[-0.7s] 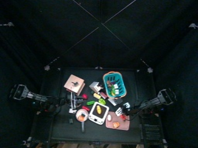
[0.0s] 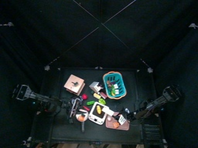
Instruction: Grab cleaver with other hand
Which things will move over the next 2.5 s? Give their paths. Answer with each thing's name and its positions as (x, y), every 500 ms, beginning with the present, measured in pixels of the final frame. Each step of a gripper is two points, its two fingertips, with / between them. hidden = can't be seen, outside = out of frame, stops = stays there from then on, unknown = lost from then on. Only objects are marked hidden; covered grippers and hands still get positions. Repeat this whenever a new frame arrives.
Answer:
toy cleaver with white blade: (110, 112) (102, 115) stops
robot's left gripper: (86, 110)/(84, 115) (92, 109)/(90, 115) (93, 109)/(91, 115) (93, 111)/(92, 116) stops
robot's right gripper: (115, 120)/(116, 117) (110, 120)/(111, 117) (109, 118)/(109, 115) stops

